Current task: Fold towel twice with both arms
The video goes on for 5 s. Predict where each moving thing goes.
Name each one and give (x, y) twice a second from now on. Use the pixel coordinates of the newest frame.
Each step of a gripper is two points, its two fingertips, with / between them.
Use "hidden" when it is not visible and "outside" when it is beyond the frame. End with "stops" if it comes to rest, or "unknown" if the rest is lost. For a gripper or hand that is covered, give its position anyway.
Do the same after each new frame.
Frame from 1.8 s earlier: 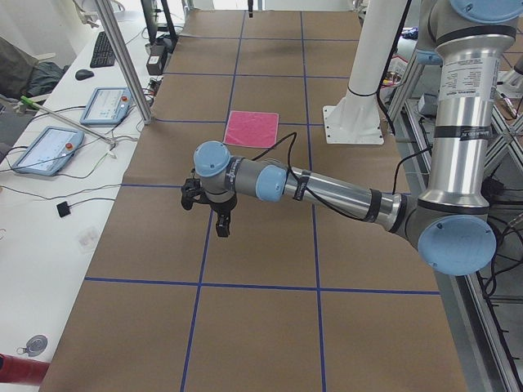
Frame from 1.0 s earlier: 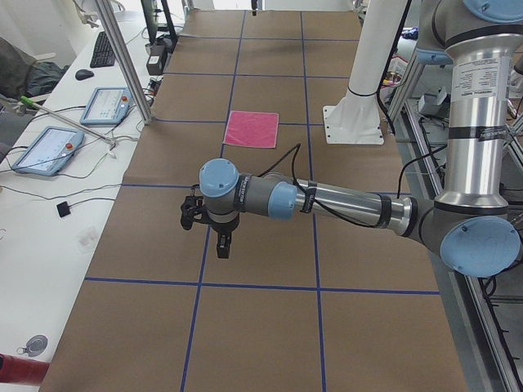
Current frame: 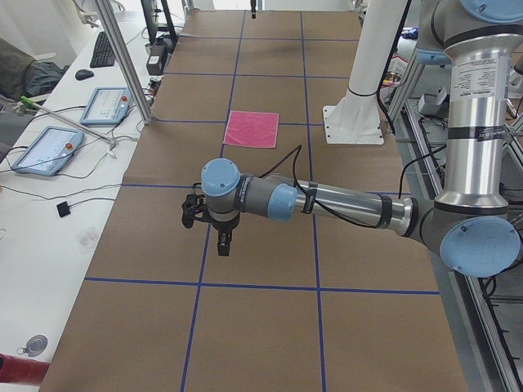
robot's right gripper: (255, 20)/(255, 14) (254, 33)/(256, 27) (259, 56)/(262, 52) (269, 87)/(275, 82) (271, 106)/(280, 101) (269, 112)/(280, 107) (269, 116)/(278, 113) (269, 117)/(278, 113) (270, 116)/(277, 113) stops

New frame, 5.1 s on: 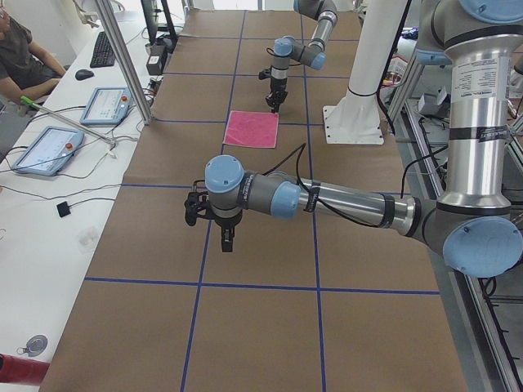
robot's left gripper: (229, 247)/(231, 219) (228, 246)/(230, 219) (229, 246)/(231, 219) (228, 246)/(230, 219) (228, 246)/(230, 218) (229, 245)/(230, 218) (231, 226)/(229, 201) (237, 181)/(229, 160) (258, 147)/(247, 130) (279, 139)/(268, 123) (282, 140)/(272, 126)
robot's right gripper: (273, 113)/(276, 112) (273, 115)/(277, 113) (274, 116)/(280, 113) (274, 116)/(279, 113) (277, 115)/(277, 115) (276, 114)/(276, 114) (277, 108)/(277, 108) (278, 105)/(278, 105) stops

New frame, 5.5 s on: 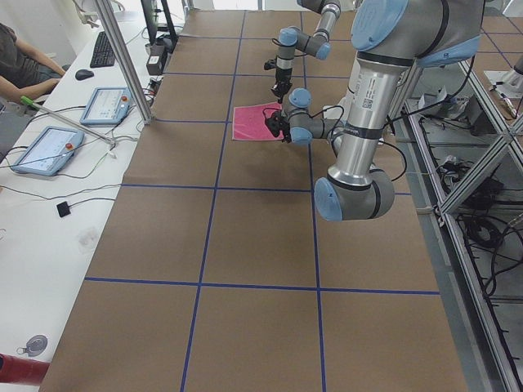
pink and grey towel: (257, 122) (257, 122) (257, 122) (257, 122) (255, 122) (254, 121) (252, 121) (248, 122) stops
robot's left gripper: (283, 140)/(274, 128) (284, 141)/(276, 130) (284, 140)/(277, 131) (281, 136)/(280, 134) (280, 133)/(280, 133) (279, 123)/(279, 122) (266, 119)/(266, 119) (253, 121)/(253, 121) (247, 127)/(247, 127) (243, 129)/(243, 129) (241, 130)/(241, 130)
robot's right gripper: (279, 103)/(279, 103) (279, 103)/(279, 103) (279, 103)/(279, 103) (279, 103)/(279, 103) (279, 103)/(279, 103) (274, 98)/(275, 98) (261, 95)/(261, 95) (249, 96)/(249, 96) (244, 99)/(244, 99) (239, 102)/(239, 102) (237, 101)/(237, 101)

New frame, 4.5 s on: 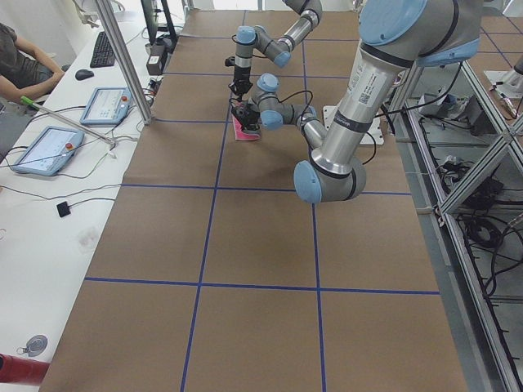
robot's left gripper: (242, 129)/(242, 129) (241, 130)/(241, 130) (243, 134)/(237, 126) (242, 134)/(231, 119) (241, 131)/(230, 117) (242, 131)/(230, 117) (246, 135)/(234, 120) stops
robot's right gripper: (239, 102)/(239, 102) (237, 101)/(237, 101) (230, 100)/(240, 98) (229, 98)/(244, 96) (242, 103)/(257, 100) (248, 107)/(261, 104) (246, 105)/(258, 103) (247, 106)/(257, 103) (249, 106)/(254, 105) (252, 106)/(252, 106) (260, 106)/(261, 106)

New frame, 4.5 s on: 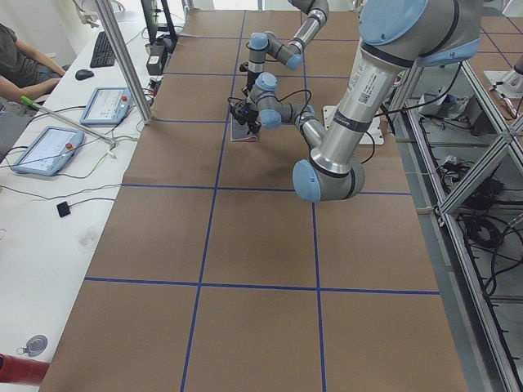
pink and grey towel: (244, 126) (251, 125) (258, 125) (265, 126) (269, 127) (270, 128) (270, 128) (270, 128) (270, 128) (268, 127) (261, 127)
robot's left gripper: (248, 133)/(236, 119) (248, 131)/(237, 116) (249, 130)/(238, 115) (249, 130)/(238, 115) (252, 136)/(240, 122) (258, 139)/(248, 127) (261, 142)/(253, 132) (260, 141)/(255, 134) (257, 138)/(257, 138) (255, 135)/(254, 135) (241, 130)/(241, 130)
robot's right gripper: (252, 106)/(252, 106) (262, 106)/(262, 106) (280, 111)/(280, 111) (289, 116)/(290, 116) (284, 113)/(292, 111) (271, 103)/(288, 100) (269, 102)/(285, 99) (268, 100)/(285, 98) (268, 99)/(284, 96) (266, 96)/(282, 94) (264, 93)/(281, 91)

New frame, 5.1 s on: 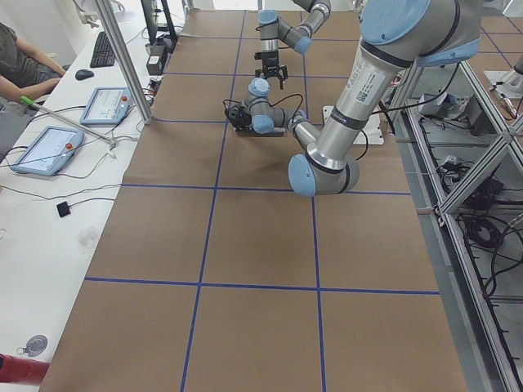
robot's left gripper: (238, 129)/(238, 129) (232, 130)/(232, 129) (234, 132)/(227, 120) (254, 141)/(244, 125) (269, 140)/(259, 126) (274, 139)/(267, 129) (275, 137)/(270, 130) (277, 137)/(272, 130) (274, 133)/(274, 133) (275, 126)/(275, 126) (269, 122)/(269, 122)
robot's right gripper: (263, 93)/(280, 90) (263, 93)/(280, 90) (262, 92)/(279, 90) (259, 91)/(276, 89) (255, 90)/(272, 89) (253, 89)/(270, 88) stops

